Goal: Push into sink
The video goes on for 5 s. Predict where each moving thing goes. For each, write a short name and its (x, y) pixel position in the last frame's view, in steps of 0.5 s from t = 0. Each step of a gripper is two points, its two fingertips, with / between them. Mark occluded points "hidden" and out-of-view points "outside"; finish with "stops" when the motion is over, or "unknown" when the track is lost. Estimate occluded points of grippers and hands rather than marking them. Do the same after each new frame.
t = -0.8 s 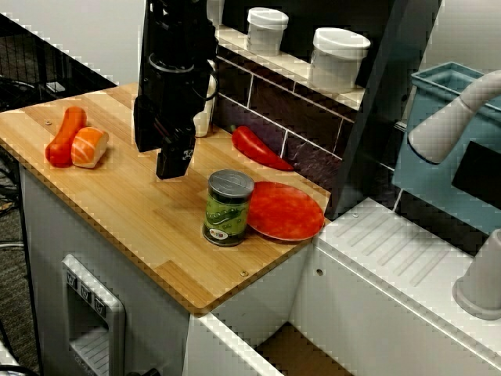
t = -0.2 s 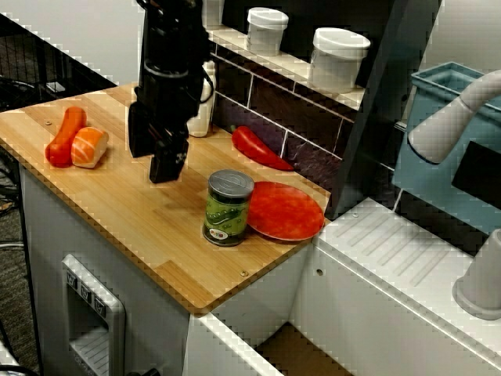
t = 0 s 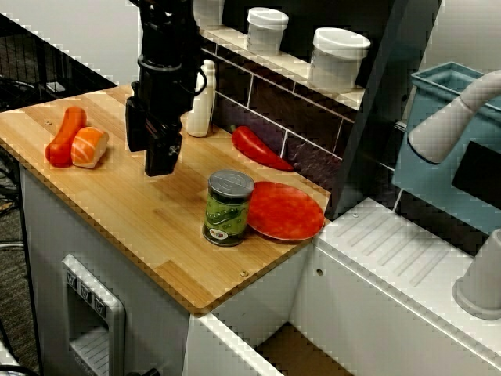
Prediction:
green tin can: (228, 208) (228, 208) (228, 208) (228, 208) (228, 208) (228, 208) (228, 208) (246, 223) (262, 235) (268, 238) (273, 240)
black robot gripper: (159, 173)/(138, 148) (156, 171)/(146, 144) (150, 168)/(149, 140) (142, 165)/(142, 138) (135, 162)/(136, 136) (158, 189)/(164, 159) (182, 218)/(193, 183) (200, 243)/(215, 205) (213, 262)/(232, 222) (217, 271)/(238, 230) (221, 283)/(243, 239)

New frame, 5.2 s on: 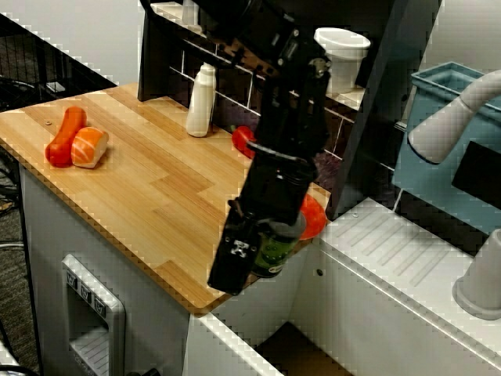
green tin can: (276, 242) (318, 308) (360, 374) stops
black robot gripper: (225, 289)/(247, 244) (217, 291)/(239, 245) (209, 292)/(231, 246) stops

